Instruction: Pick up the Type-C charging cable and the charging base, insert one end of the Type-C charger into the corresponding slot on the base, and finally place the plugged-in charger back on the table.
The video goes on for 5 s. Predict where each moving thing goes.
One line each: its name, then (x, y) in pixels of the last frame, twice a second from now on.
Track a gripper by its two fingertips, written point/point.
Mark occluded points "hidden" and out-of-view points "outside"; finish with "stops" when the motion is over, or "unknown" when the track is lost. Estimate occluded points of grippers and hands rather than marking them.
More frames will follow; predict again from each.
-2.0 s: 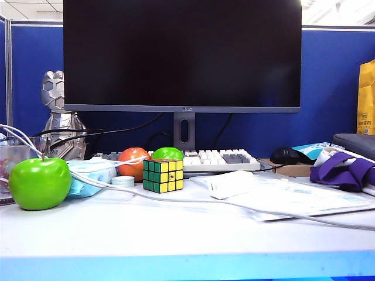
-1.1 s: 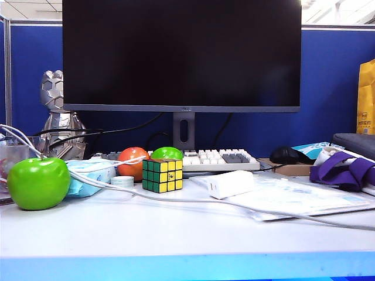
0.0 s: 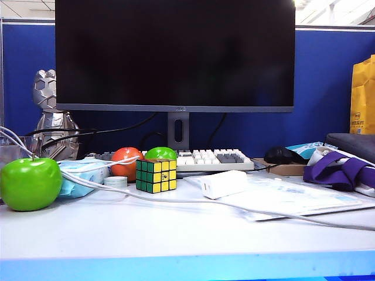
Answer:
white charger block: (224, 184) (224, 184) (224, 184) (224, 184) (224, 184) (222, 180) (228, 160) (245, 178) (244, 186) (241, 189) (233, 188)
robot's right gripper: outside (236, 36)/(237, 36) (242, 145)/(236, 133) (238, 187)/(228, 164) (226, 193)/(219, 173) (222, 189)/(219, 178) (222, 155)/(231, 150) (241, 178)/(253, 174) (233, 176)/(252, 171) (231, 201)/(249, 197) (226, 197)/(240, 196)

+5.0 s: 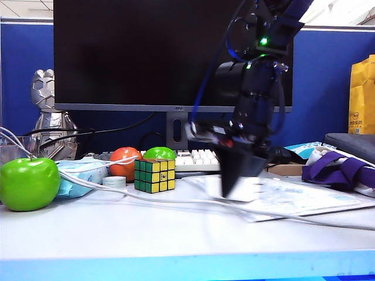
white charger block: (233, 188) (205, 57) hidden hidden hidden hidden hidden hidden hidden hidden hidden
robot's left gripper: outside (43, 10)/(44, 9) (100, 55)/(101, 54) (124, 121)/(125, 121) (119, 144)/(139, 141) (122, 163)/(142, 161) (127, 161)/(148, 157) (127, 148)/(144, 145) (127, 172)/(145, 169) (122, 176)/(140, 175) (111, 178)/(129, 177)
robot's right gripper: (224, 196)/(238, 195) (182, 41)/(194, 53) outside outside stops

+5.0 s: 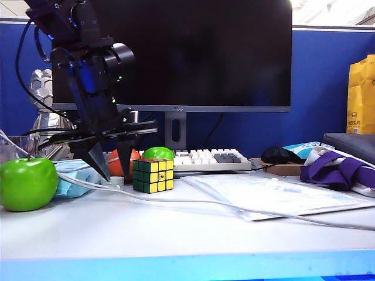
white Type-C cable: (69, 172) (69, 172) (69, 172) (69, 172) (69, 173) (75, 164) (86, 146) (81, 160) (73, 186) (75, 182) (75, 179)
robot's left gripper: (111, 178)/(128, 177) (121, 164)/(138, 161) (114, 165)/(132, 163) (111, 178)/(129, 176) (117, 192)/(120, 192) (132, 174)/(134, 174) (136, 135)/(138, 134) (107, 161)/(108, 160) (93, 204)/(105, 197) (93, 201)/(110, 195) (120, 178)/(138, 173)

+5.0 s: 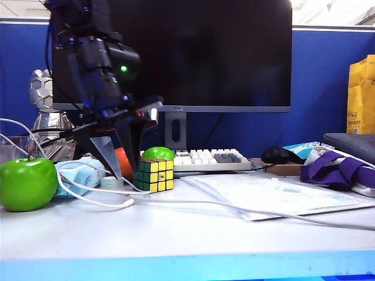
white Type-C cable: (75, 179) (75, 179) (75, 179) (74, 179) (74, 178) (75, 178) (82, 169) (131, 156) (146, 156) (142, 155) (142, 155)
robot's left gripper: (120, 179)/(137, 173) (124, 188)/(137, 185) (121, 191)/(134, 190) (119, 207)/(133, 206) (122, 207)/(135, 206) (129, 206)/(130, 206) (133, 189)/(136, 188) (196, 18)/(197, 15) outside outside outside

